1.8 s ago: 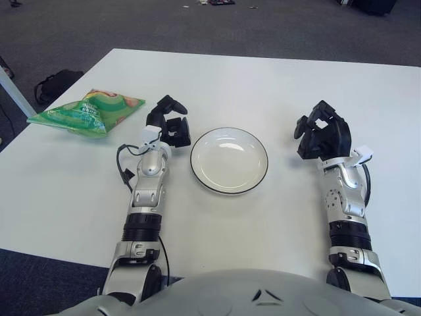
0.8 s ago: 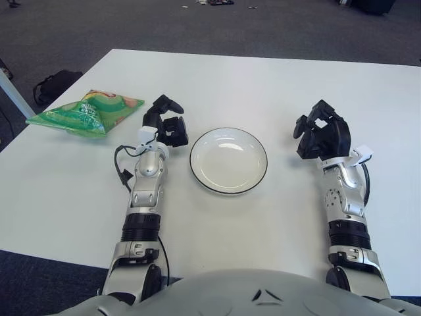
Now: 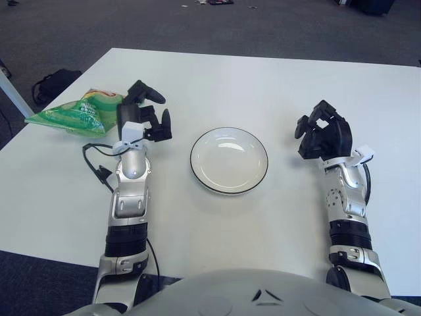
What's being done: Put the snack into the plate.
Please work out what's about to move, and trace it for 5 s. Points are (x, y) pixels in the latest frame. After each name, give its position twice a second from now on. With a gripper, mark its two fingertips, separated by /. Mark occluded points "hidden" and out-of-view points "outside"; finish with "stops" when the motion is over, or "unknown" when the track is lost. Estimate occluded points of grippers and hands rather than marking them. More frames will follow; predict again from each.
left gripper: (166, 109)/(164, 102) (151, 104)/(144, 94) (131, 91)/(121, 80) (124, 82)/(110, 71) (121, 80)/(99, 62) (117, 87)/(93, 63) (114, 95)/(90, 74) (113, 101)/(90, 84) (120, 104)/(101, 85) (122, 110)/(108, 88) (120, 120)/(109, 95)

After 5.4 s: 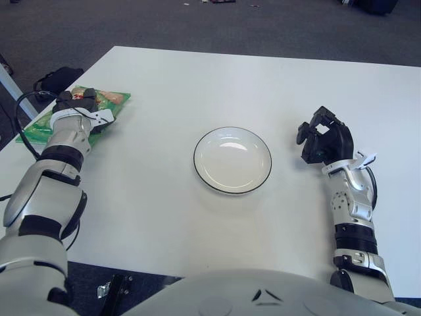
green chip bag: (74, 115) (75, 115) (76, 115) (83, 113) (107, 103) (146, 88) (181, 85) (210, 92) (229, 106) (234, 120) (230, 128)
left gripper: (114, 119)/(96, 97) (114, 117)/(98, 95) (113, 116)/(100, 94) (118, 113)/(107, 91) (134, 108)/(131, 82) (166, 95)/(169, 71) (197, 95)/(204, 74) (224, 107)/(234, 87) (240, 122)/(253, 103) (245, 135)/(257, 118) (243, 144)/(255, 129)

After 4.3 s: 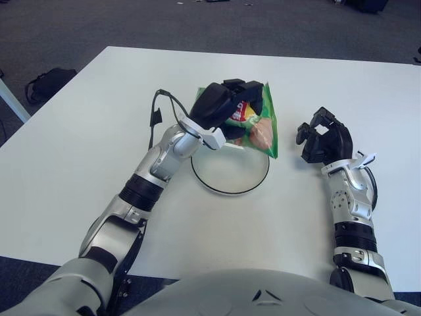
green chip bag: (236, 117) (231, 125) (227, 132) (223, 140) stops
left gripper: (245, 132)/(259, 114) (243, 140)/(256, 124) (241, 149)/(253, 135) (239, 157)/(251, 145) (237, 166)/(255, 136) (235, 167)/(267, 115) (226, 158)/(258, 94) (206, 134)/(216, 74) (185, 114)/(177, 60) (164, 99)/(146, 60) (151, 99)/(144, 84)

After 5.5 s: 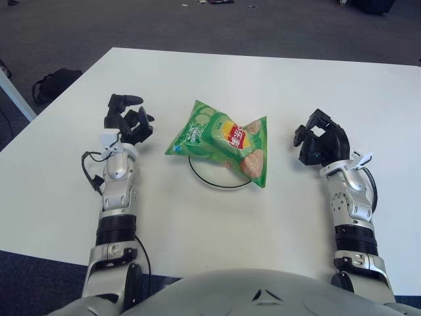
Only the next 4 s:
left gripper: (141, 107)/(143, 101) (149, 117)/(153, 110) (152, 119)/(156, 112) (152, 120)/(156, 114) (155, 122)/(159, 116) (157, 122)/(160, 116) (161, 123)/(165, 116) stops
right gripper: (306, 139)/(295, 145) (306, 140)/(295, 146) (307, 139)/(296, 145) (309, 138)/(297, 143) (315, 134)/(303, 138) (310, 131)/(305, 131) (303, 131)/(302, 130) (299, 131)/(302, 129) (299, 130)/(303, 124)

